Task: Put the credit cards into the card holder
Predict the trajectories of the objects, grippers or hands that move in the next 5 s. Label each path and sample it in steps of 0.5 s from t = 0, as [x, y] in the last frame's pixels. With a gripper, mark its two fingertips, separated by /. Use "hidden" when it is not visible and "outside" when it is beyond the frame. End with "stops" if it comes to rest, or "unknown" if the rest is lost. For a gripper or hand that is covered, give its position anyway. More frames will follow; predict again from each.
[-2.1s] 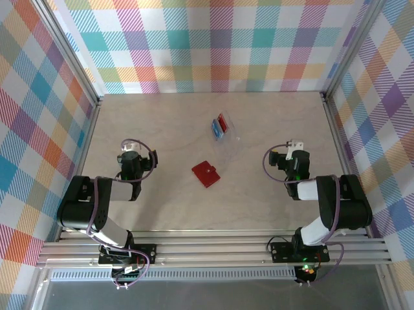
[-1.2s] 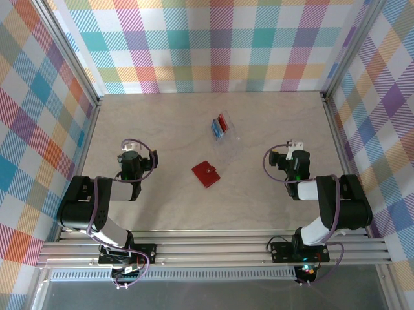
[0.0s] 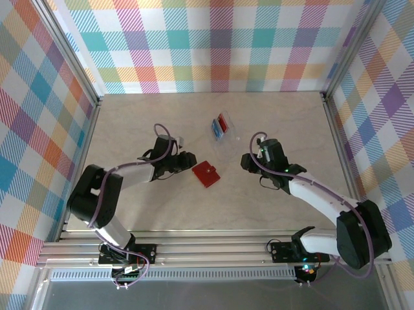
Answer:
red card holder wallet: [206, 174] [207, 175] [218, 185] stops
robot's left gripper: [192, 163]/[196, 161] [208, 168]/[211, 168] [220, 178]/[224, 179] [208, 169]/[211, 168] [205, 176]/[209, 176] [207, 176]/[210, 176] [205, 176]/[208, 176] [204, 177]/[207, 177] [202, 178]/[205, 177] stops
robot's right gripper: [243, 160]/[251, 161] [236, 169]/[242, 170] [239, 165]/[245, 165] [229, 173]/[238, 173] [219, 180]/[227, 178] [216, 185]/[225, 182] [212, 186]/[221, 183] [214, 185]/[220, 183] [218, 182]/[218, 182] [228, 181]/[233, 180] [234, 177]/[244, 177]

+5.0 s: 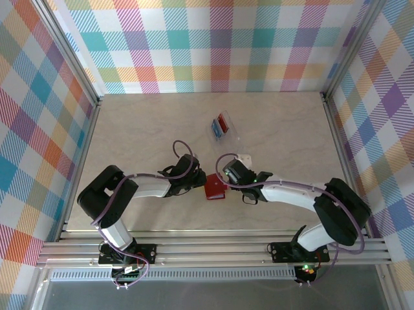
red card holder wallet: [215, 186] [215, 186] [215, 186] [214, 187] [214, 187] [224, 184] hidden hidden hidden [217, 177] [217, 179]
robot's left gripper: [201, 178]/[204, 178] [202, 179]/[204, 178] [201, 179]/[203, 179] [201, 179]/[203, 179] [201, 179]/[203, 179] [200, 180]/[207, 178] [191, 188]/[199, 186] [179, 189]/[187, 187] [171, 190]/[179, 187] [161, 188]/[169, 183] [163, 190]/[171, 186]
robot's right gripper: [234, 177]/[244, 177] [205, 182]/[214, 180] [210, 185]/[222, 184] [214, 187]/[225, 186] [212, 186]/[219, 186] [221, 182]/[222, 182] [223, 179]/[223, 179] [211, 177]/[211, 177] [214, 176]/[214, 176] [202, 185]/[205, 183] [197, 191]/[207, 187]

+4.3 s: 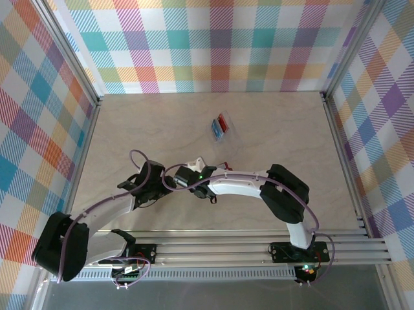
red card holder wallet: [217, 177] [217, 178] [217, 180] [217, 180] [218, 180] [219, 180] [218, 181] [215, 185] stops
robot's left gripper: [163, 189]/[172, 184] [161, 189]/[170, 185] [169, 187]/[177, 183] [196, 173]/[197, 172] [203, 177]/[204, 177] [203, 177]/[204, 177] [202, 177]/[204, 176] [201, 175]/[204, 175] [199, 176]/[204, 175] [200, 183]/[204, 183] [197, 183]/[201, 183]
robot's right gripper: [209, 179]/[211, 178] [198, 193]/[204, 189] [198, 187]/[207, 185] [204, 185]/[208, 185] [206, 184]/[212, 184] [217, 176]/[224, 175] [221, 178]/[228, 178] [214, 189]/[221, 189] [219, 184]/[227, 183] [215, 176]/[222, 175] [218, 180]/[225, 179]

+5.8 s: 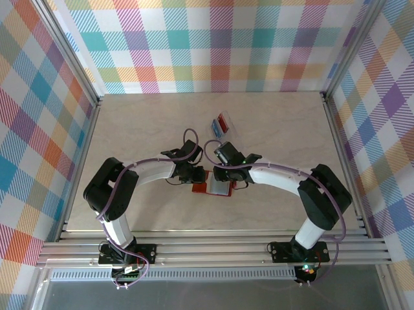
robot's right gripper: [218, 173]/[226, 172] [219, 179]/[227, 177] [223, 177]/[223, 177] [220, 177]/[220, 177] [208, 174]/[213, 173] [206, 174]/[216, 174] [207, 178]/[218, 179] [206, 191]/[218, 192] [210, 188]/[221, 189] [209, 176]/[219, 177] [212, 178]/[226, 178]

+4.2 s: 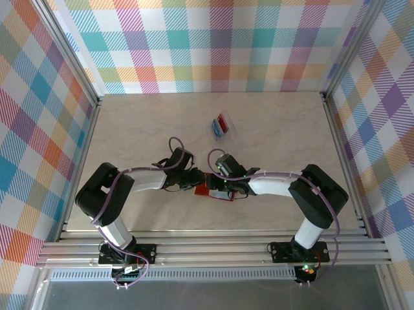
red card holder wallet: [215, 187] [215, 185] [215, 184] [215, 183] [207, 182] [201, 182] [197, 183] [201, 184] [208, 184] [215, 184] [215, 184]
robot's left gripper: [201, 183]/[204, 181] [199, 184]/[203, 183] [199, 184]/[203, 183] [199, 185]/[203, 183] [199, 184]/[202, 182] [183, 186]/[189, 181] [177, 181]/[182, 173] [175, 182]/[180, 176] [184, 183]/[189, 179] [183, 174]/[190, 170] [185, 174]/[193, 169]
robot's right gripper: [210, 182]/[220, 183] [208, 176]/[221, 176] [212, 179]/[226, 179] [214, 183]/[227, 184] [200, 179]/[212, 179] [190, 179]/[202, 179] [189, 180]/[201, 180] [188, 182]/[201, 181] [204, 183]/[213, 183] [213, 176]/[226, 175] [225, 143]/[234, 143]

